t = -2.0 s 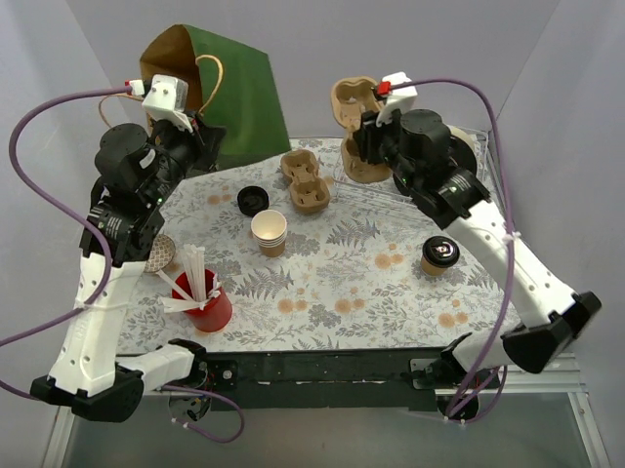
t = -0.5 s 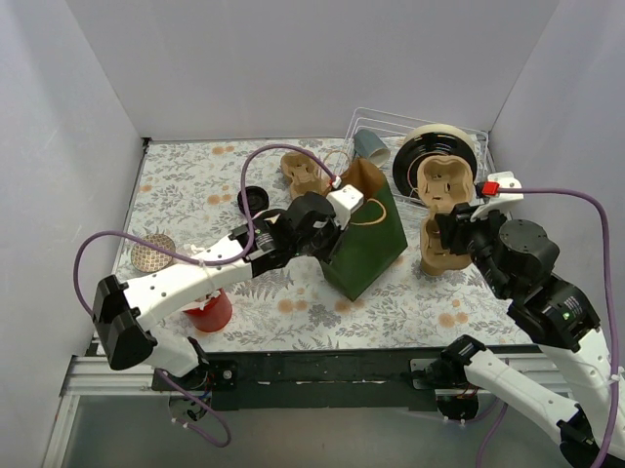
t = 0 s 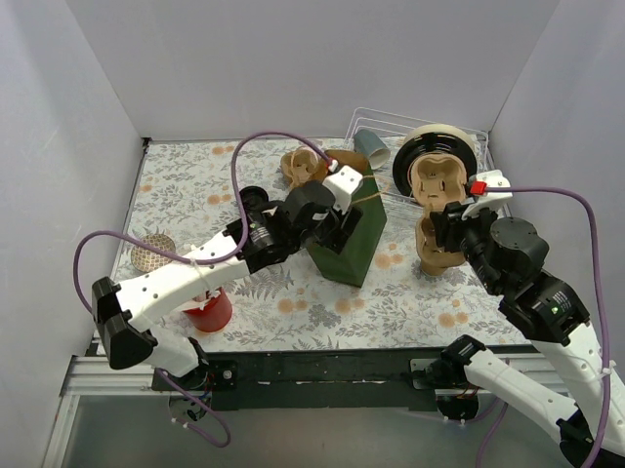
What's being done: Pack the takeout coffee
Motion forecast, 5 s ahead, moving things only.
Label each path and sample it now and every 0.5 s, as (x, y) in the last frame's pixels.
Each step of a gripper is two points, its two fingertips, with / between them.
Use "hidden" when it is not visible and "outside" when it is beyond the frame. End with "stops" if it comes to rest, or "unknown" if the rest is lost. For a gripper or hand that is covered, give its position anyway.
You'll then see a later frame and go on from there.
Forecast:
green paper bag: (347, 218) (367, 213) (354, 211) (361, 213) (361, 213) (358, 212) (354, 212) (354, 213) (366, 225) (357, 241) (350, 237)
brown pulp cup carrier: (439, 210) (436, 208) (438, 197) (412, 179) (399, 168) (395, 164) (391, 163) (387, 159) (375, 157) (372, 165) (372, 172)
robot's left gripper: (329, 213)/(351, 229) (293, 179)/(327, 186) (304, 184)/(334, 188) (311, 185)/(338, 187) (315, 195)/(340, 195) (306, 169)/(335, 170) (320, 175)/(346, 177) (331, 190)/(334, 190) (332, 204)/(334, 203) (333, 209)/(339, 207) (322, 212)/(328, 208)
robot's right gripper: (433, 210)/(447, 207) (429, 209)/(443, 205) (432, 197)/(445, 193) (407, 180)/(420, 177) (393, 168)/(406, 166) (389, 164)/(402, 162) (386, 162)/(399, 161) (381, 158)/(394, 158) (368, 161)/(381, 161) (367, 163)/(379, 162) (368, 173)/(380, 172)

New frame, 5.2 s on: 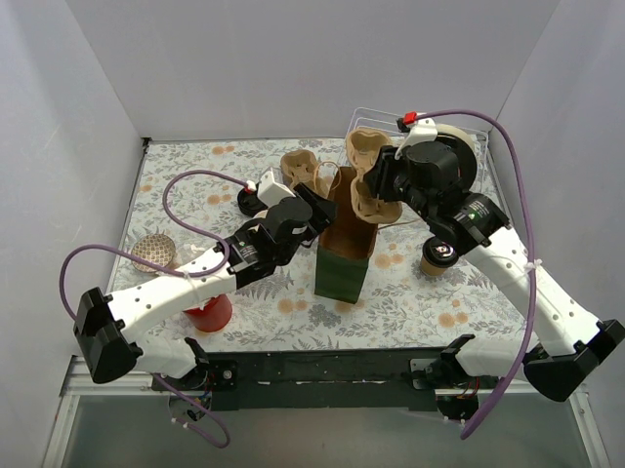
green paper bag: (347, 235) (347, 235) (347, 235) (347, 235) (346, 235) (344, 234) (345, 232) (347, 229) (352, 225) (356, 222) (357, 222)
brown pulp cup carrier: (372, 175) (370, 174) (357, 170) (356, 186) (356, 198) (350, 206) (349, 206) (350, 205) (354, 204) stops
robot's left gripper: (321, 212)/(335, 203) (299, 208)/(332, 195) (264, 232)/(294, 216) (248, 226)/(282, 212) (245, 222)/(284, 215) (241, 221)/(279, 215) (237, 224)/(275, 217) (234, 226)/(272, 218) (234, 229)/(271, 220) (239, 232)/(277, 224) (255, 228)/(294, 221)
robot's right gripper: (368, 174)/(380, 173) (365, 177)/(377, 177) (347, 160)/(359, 162) (354, 180)/(367, 184) (351, 196)/(364, 199) (346, 207)/(359, 209) (344, 209)/(357, 211) (347, 211)/(359, 213) (353, 196)/(366, 199) (359, 201)/(371, 203) (360, 204)/(372, 206)

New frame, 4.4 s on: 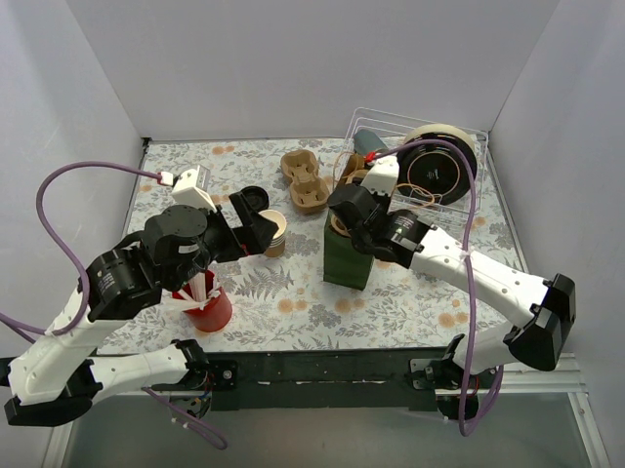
green paper bag: (355, 222) (357, 222) (357, 222) (357, 220) (357, 220) (357, 219) (358, 217) (357, 216) (357, 217) (357, 222) (351, 257)
brown pulp cup carrier: (356, 204) (357, 205) (358, 206) (358, 205) (358, 205) (356, 203) (356, 203) (356, 204) (356, 206) (355, 213) (355, 253)
robot's left gripper: (239, 231)/(277, 223) (248, 230)/(287, 223) (282, 224)/(321, 216) (298, 217)/(338, 209) (293, 212)/(331, 204) (307, 208)/(322, 206) (319, 207)/(326, 207) (330, 207)/(332, 207) (330, 208)/(332, 208) (329, 210)/(331, 210) (322, 233)/(323, 234)
robot's right gripper: (358, 201)/(370, 203) (361, 205)/(373, 207) (357, 202)/(370, 204) (357, 202)/(370, 203) (356, 203)/(368, 204) (356, 201)/(369, 202) (357, 201)/(370, 200) (349, 206)/(363, 204) (345, 207)/(371, 205) (351, 184)/(369, 184) (351, 198)/(361, 192)

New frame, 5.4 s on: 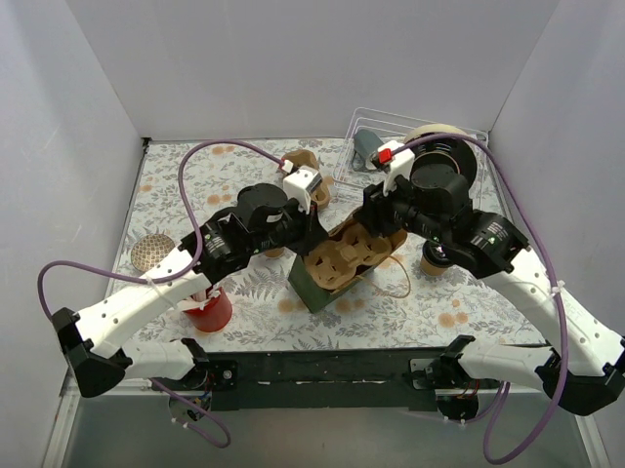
green paper bag: (345, 259) (344, 257) (343, 252) (337, 246) (330, 241) stops
brown pulp cup carrier: (348, 254) (343, 264) (340, 266) (338, 264) hidden hidden hidden hidden hidden hidden hidden
robot's left gripper: (327, 233)/(328, 234) (325, 227)/(326, 227) (313, 207)/(336, 214) (296, 205)/(325, 219) (290, 209)/(319, 222) (281, 192)/(316, 201) (256, 221)/(292, 210) (258, 231)/(296, 215) (258, 235)/(293, 217) stops
robot's right gripper: (353, 214)/(366, 205) (349, 222)/(360, 213) (363, 190)/(379, 185) (396, 184)/(415, 186) (420, 186)/(443, 190) (438, 228)/(467, 236) (432, 243)/(461, 246) (432, 246)/(461, 243) stops

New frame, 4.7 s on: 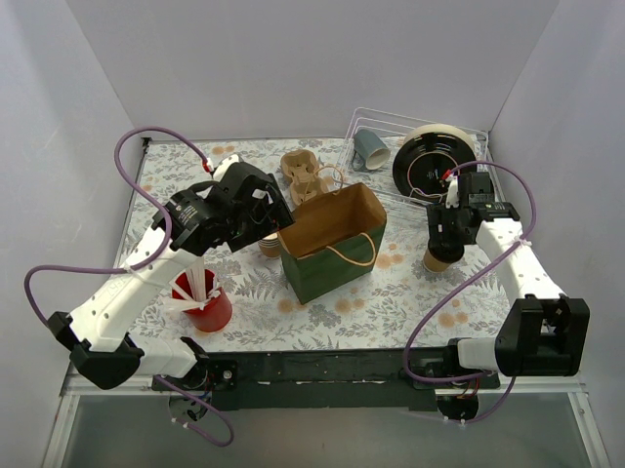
green paper bag: (332, 242) (332, 242) (332, 242) (332, 242) (334, 241) (349, 238) (368, 233) (369, 230) (364, 238) (348, 236) (347, 250)
brown pulp cup carrier: hidden hidden hidden hidden hidden (341, 250) (359, 241) hidden hidden (343, 242) (342, 253)
coffee cup with black lid: (442, 253) (442, 254) (444, 252) (448, 248) (454, 225) (444, 176) (412, 183) (400, 199) (382, 224) (361, 236) hidden
robot's left gripper: (255, 236)/(291, 218) (254, 238)/(291, 220) (257, 239)/(289, 220) (266, 242)/(291, 226) (275, 246)/(288, 239) (306, 222)/(309, 222) (326, 217)/(328, 217) (327, 216)/(329, 216) (315, 225)/(317, 225) (306, 223)/(308, 224) (305, 247)/(306, 248)
robot's right gripper: (431, 244)/(460, 242) (429, 248)/(459, 247) (432, 249)/(459, 248) (436, 251)/(463, 249) (448, 217)/(478, 215) (445, 173)/(477, 161) (421, 198)/(445, 170) (411, 215)/(430, 186) (384, 234)/(396, 204) (356, 249)/(364, 215) (364, 270)/(372, 238)

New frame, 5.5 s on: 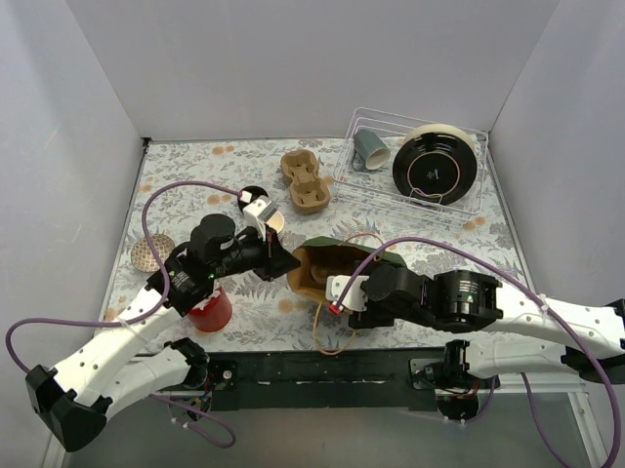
green paper bag: (347, 271) (343, 259) (353, 259) (355, 261) (354, 265) (357, 263) (354, 260) stops
robot's left gripper: (300, 261)/(301, 262) (297, 251)/(299, 251) (305, 256)/(306, 257) (304, 260)/(306, 261) (306, 262)/(308, 263) (310, 265)/(311, 265) (309, 264)/(311, 265) (312, 269)/(313, 269) (313, 269)/(315, 270) (313, 273)/(315, 274) (317, 277)/(318, 278)
robot's right gripper: (365, 304)/(368, 271) (365, 282)/(372, 252) (338, 267)/(345, 237) (348, 284)/(352, 254) (349, 277)/(353, 249) (344, 277)/(348, 249) (347, 267)/(353, 239) (357, 275)/(362, 247) (354, 261)/(360, 234) (372, 257)/(376, 229) (368, 264)/(365, 237)

